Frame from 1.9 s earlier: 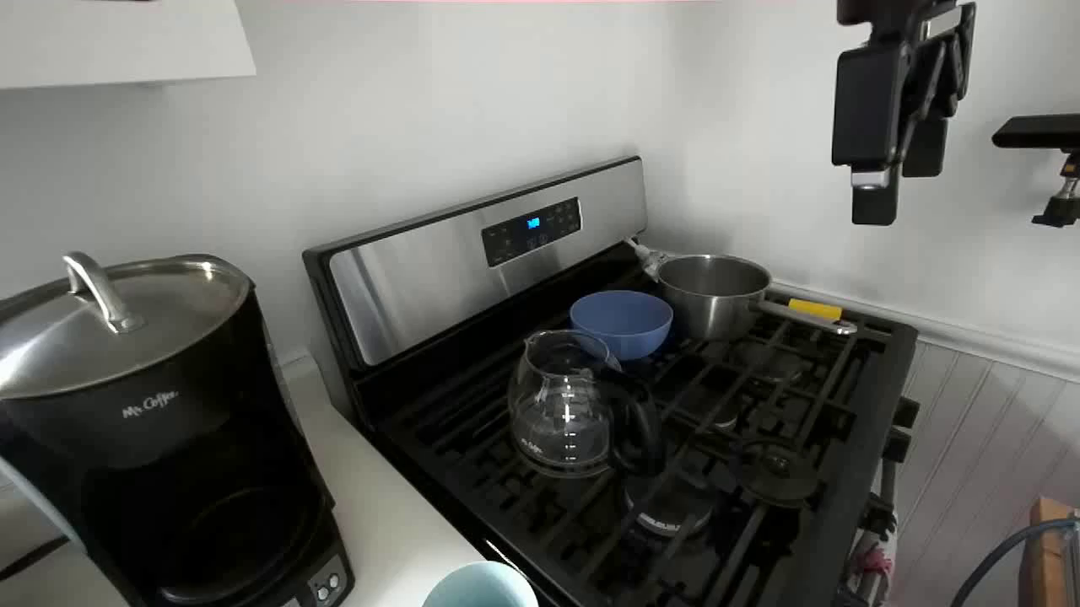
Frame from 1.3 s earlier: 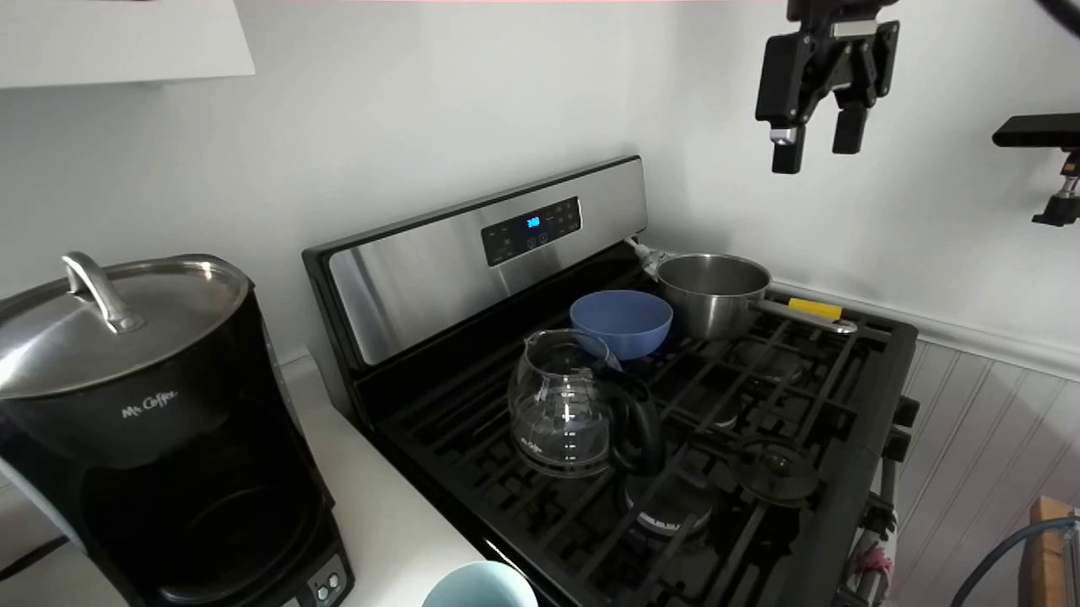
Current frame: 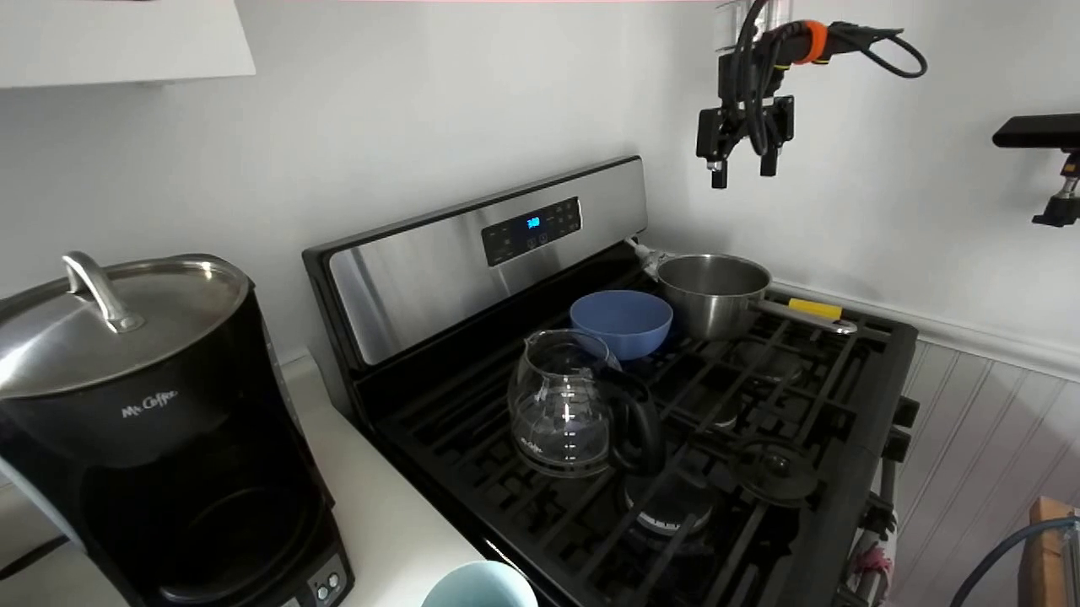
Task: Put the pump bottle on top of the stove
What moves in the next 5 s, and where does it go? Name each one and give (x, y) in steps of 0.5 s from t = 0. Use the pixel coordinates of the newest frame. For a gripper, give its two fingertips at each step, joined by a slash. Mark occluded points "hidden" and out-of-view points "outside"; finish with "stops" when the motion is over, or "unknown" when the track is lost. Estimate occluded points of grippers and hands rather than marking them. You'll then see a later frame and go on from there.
clear pump bottle with green liquid: (656, 265) (656, 265) (656, 265) (656, 265) (656, 265) (656, 265) (656, 265) (656, 265) (654, 258) (647, 234) (639, 210)
gripper: (767, 177)/(722, 189) (751, 199)/(707, 213) (721, 207)/(682, 217) (685, 224)/(650, 235) (683, 234)/(649, 245) (672, 240)/(644, 254) (659, 240)/(633, 255) (650, 252)/(634, 261) (648, 253)/(640, 258) (656, 236)/(648, 241) (647, 195)/(638, 198)

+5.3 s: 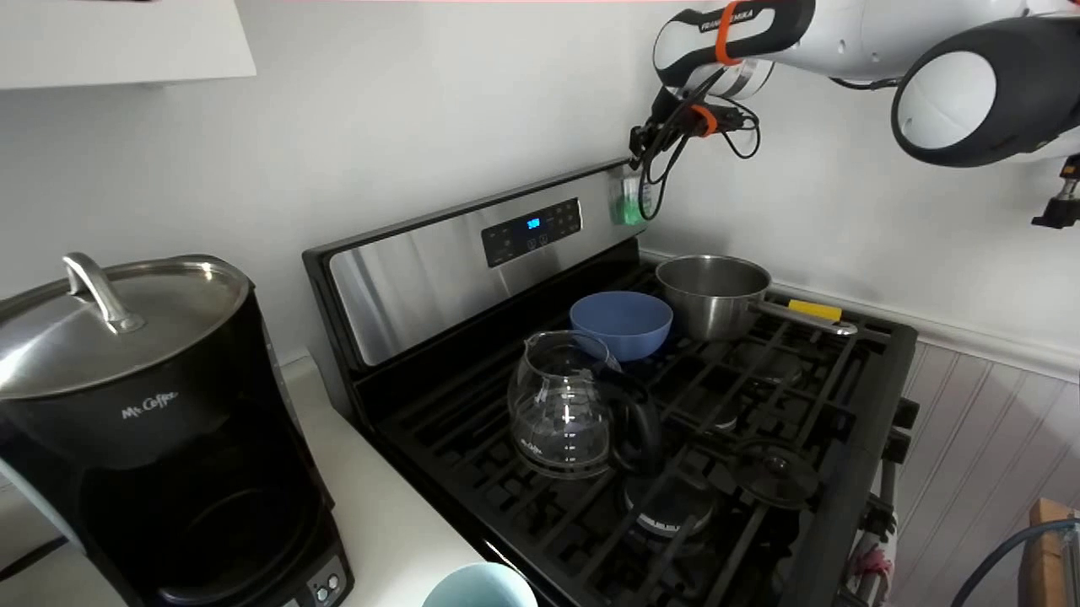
clear pump bottle with green liquid: (634, 194) (650, 154) (663, 124) (652, 123) (629, 118) (614, 124) (605, 129) (595, 128) (590, 132) stops
gripper: (643, 166)/(633, 168) (659, 125)/(649, 126) (673, 93)/(664, 93) (665, 95)/(656, 95) (632, 68)/(622, 69) (621, 91)/(610, 92) (611, 101)/(600, 102) (603, 89)/(591, 91) (596, 103)/(584, 104) stops

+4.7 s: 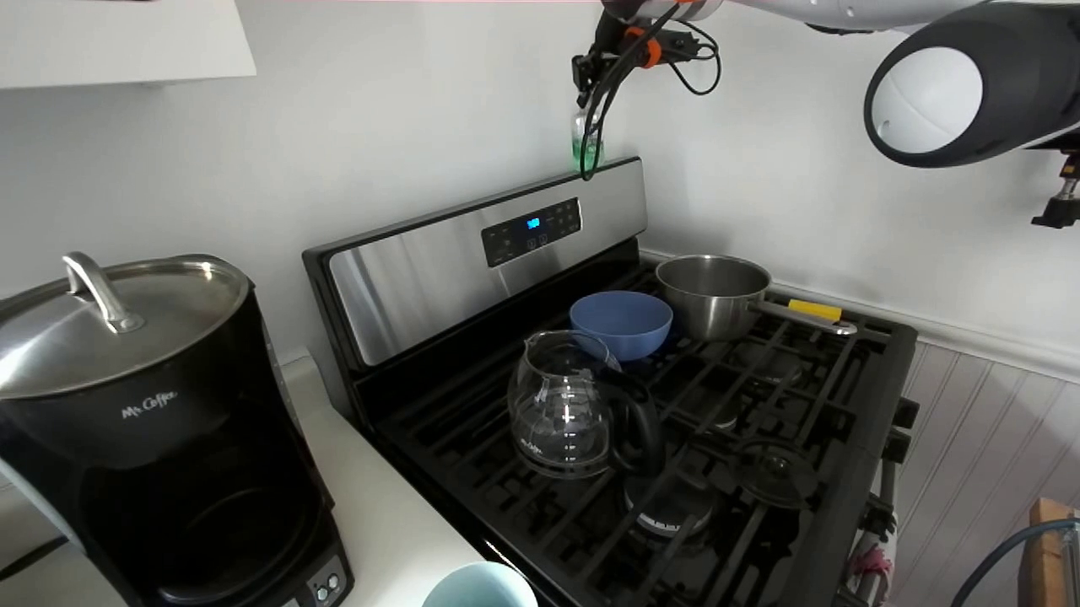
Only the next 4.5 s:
gripper: (593, 102)/(581, 104) (593, 102)/(580, 105) (595, 104)/(584, 107) (594, 103)/(592, 103) (628, 79)/(608, 83) (670, 70)/(647, 75) (671, 68)/(649, 73) (670, 76)/(650, 84) (686, 103)/(673, 111) (699, 128)/(702, 143)

